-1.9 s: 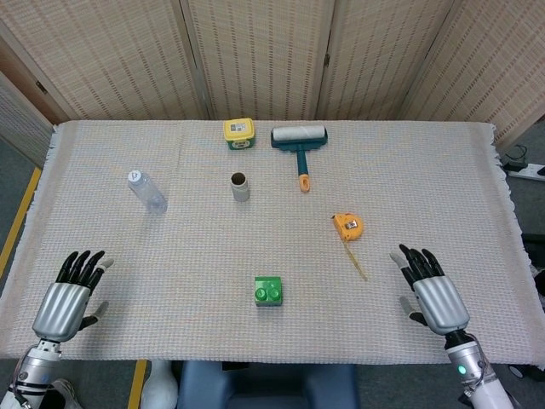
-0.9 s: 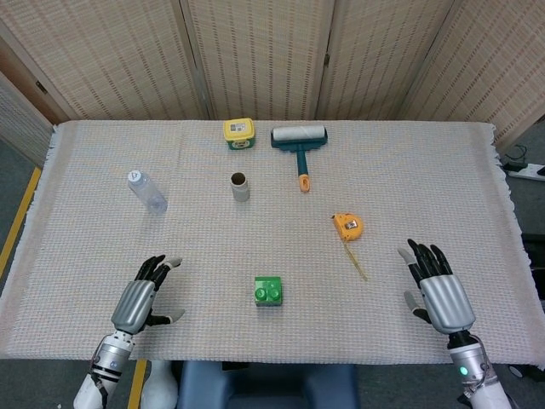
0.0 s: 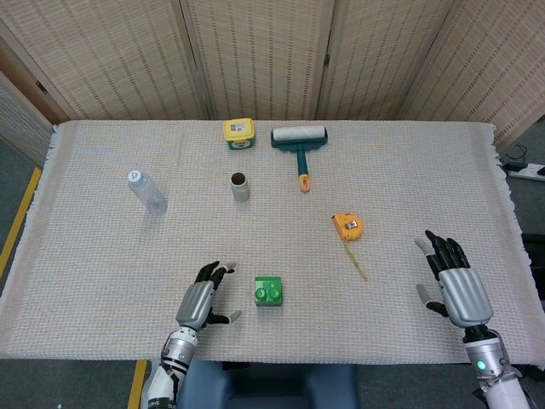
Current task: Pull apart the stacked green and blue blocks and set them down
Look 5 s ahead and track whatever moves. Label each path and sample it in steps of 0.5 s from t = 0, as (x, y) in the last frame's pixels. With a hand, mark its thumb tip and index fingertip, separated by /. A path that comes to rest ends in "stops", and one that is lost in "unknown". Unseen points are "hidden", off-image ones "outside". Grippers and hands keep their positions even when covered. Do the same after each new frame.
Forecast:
green toy block: (268, 290) (268, 290) (268, 290) (268, 290) (269, 288) (263, 280) (252, 252) (247, 241) (247, 236) (248, 238) (252, 240)
blue toy block: (268, 293) (268, 293) (268, 293) (268, 293) (269, 292) (264, 283) (254, 256) (250, 245) (250, 240) (251, 243) (254, 245)
left robot hand: (241, 312)/(235, 264) (256, 312)/(253, 263) (265, 309)/(261, 259) (268, 305)/(264, 258) (270, 303)/(266, 258) (264, 294)/(260, 251) (254, 266)/(247, 224) (249, 255)/(242, 212) (249, 251)/(241, 207) (250, 252)/(241, 209) (253, 255)/(246, 212)
right robot hand: (418, 285)/(416, 239) (426, 279)/(426, 233) (430, 277)/(431, 231) (431, 276)/(433, 230) (431, 275)/(433, 229) (417, 274)/(417, 228) (360, 277)/(354, 232) (322, 268)/(315, 222) (303, 259)/(297, 215) (284, 256)/(279, 214) (270, 258)/(264, 216)

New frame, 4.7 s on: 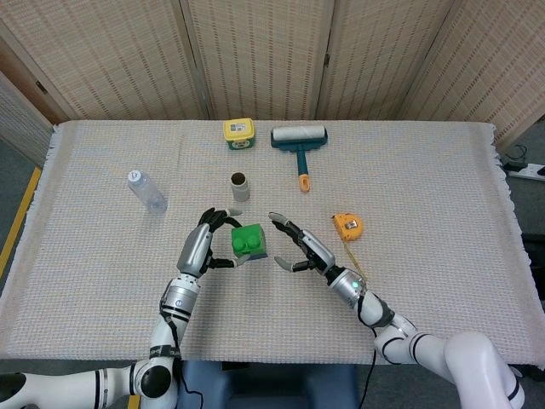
green toy block: (249, 240) (254, 240) (258, 243) (259, 242) (259, 236) (244, 229) (216, 237) (211, 254) (204, 254) stops
blue toy block: (251, 245) (256, 245) (255, 246) (255, 246) (256, 246) (262, 249) (287, 253) (307, 260) (275, 267) stops
left robot hand: (250, 255)/(242, 212) (255, 256)/(249, 212) (258, 258)/(252, 214) (259, 258)/(253, 213) (258, 251)/(250, 206) (244, 244)/(234, 200) (216, 251)/(210, 210) (210, 267)/(208, 227) (216, 271)/(211, 218) (170, 273)/(166, 219) (128, 287)/(125, 232)
right robot hand: (275, 256)/(269, 215) (267, 259)/(261, 216) (258, 262)/(255, 228) (258, 261)/(257, 228) (259, 260)/(258, 229) (267, 263)/(260, 232) (295, 267)/(281, 236) (316, 272)/(301, 244) (319, 275)/(301, 237) (359, 268)/(345, 227) (399, 276)/(390, 233)

